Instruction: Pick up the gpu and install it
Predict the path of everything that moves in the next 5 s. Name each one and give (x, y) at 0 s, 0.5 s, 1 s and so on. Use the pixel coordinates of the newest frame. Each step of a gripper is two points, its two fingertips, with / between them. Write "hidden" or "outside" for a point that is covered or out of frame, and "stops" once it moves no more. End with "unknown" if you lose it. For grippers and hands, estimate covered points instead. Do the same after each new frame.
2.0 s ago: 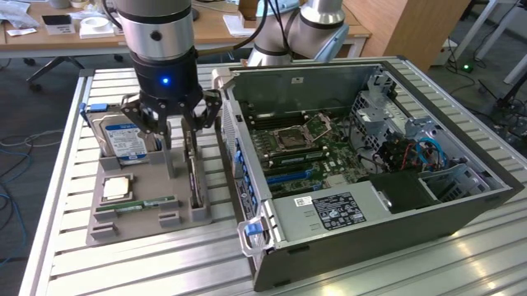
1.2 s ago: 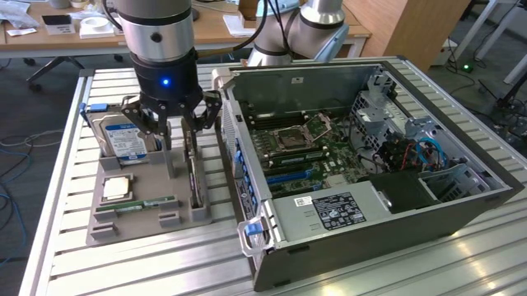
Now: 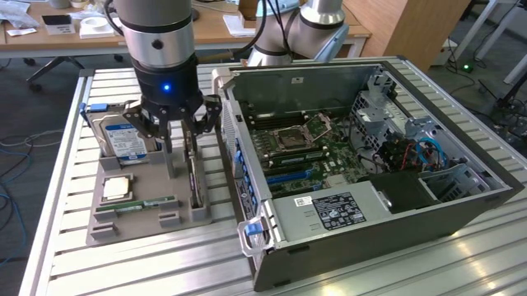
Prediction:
black two-finger gripper: (170, 152)/(194, 150) (170, 154)/(195, 152) (170, 156)/(195, 154) (170, 158)/(195, 155) (171, 158)/(196, 156) (173, 159)/(198, 156) stops

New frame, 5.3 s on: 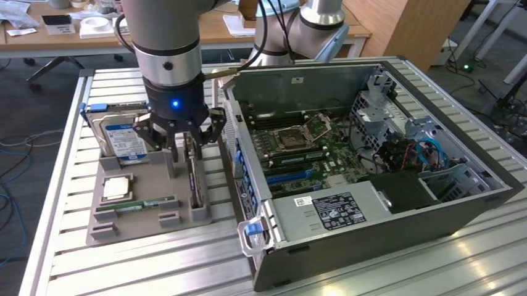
black two-finger gripper: (175, 162)/(200, 160) (175, 162)/(200, 160) (176, 163)/(200, 160) (176, 165)/(200, 162) (177, 167)/(201, 164) (178, 169)/(201, 167) (179, 172)/(203, 170) (179, 174)/(203, 172) stops

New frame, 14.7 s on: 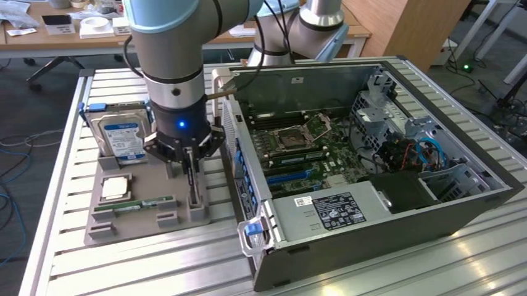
graphics card: (191, 168) (190, 162) (189, 156) (188, 148) (186, 141) (186, 135) (185, 128) (184, 121) (183, 111) (182, 103) (181, 99)
black two-finger gripper: (185, 173)/(198, 172) (185, 168)/(196, 166) (183, 161)/(196, 160) (182, 155)/(195, 153) (181, 148)/(195, 146) (180, 141)/(194, 139) (179, 134)/(193, 132) (177, 126)/(192, 125) (176, 117)/(192, 115) (174, 110)/(191, 108) (174, 106)/(190, 104)

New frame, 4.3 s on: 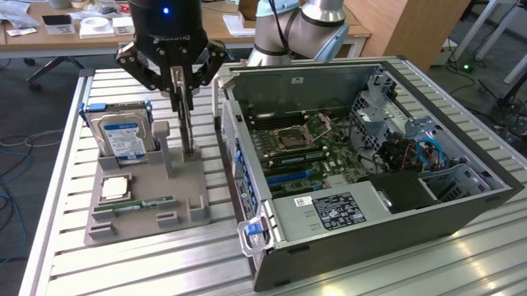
graphics card: (182, 105) (181, 101) (181, 96) (180, 91) (180, 90) (180, 89) (181, 89) (185, 88) (189, 88) (196, 87) (202, 87)
black two-finger gripper: (175, 111)/(191, 109) (174, 107)/(191, 106) (174, 104)/(190, 102) (173, 100)/(190, 99) (173, 99)/(189, 97) (173, 98)/(189, 96) (174, 98)/(190, 96) (177, 98)/(194, 96) (181, 97)/(198, 95) (187, 96)/(204, 95) (193, 96)/(210, 94)

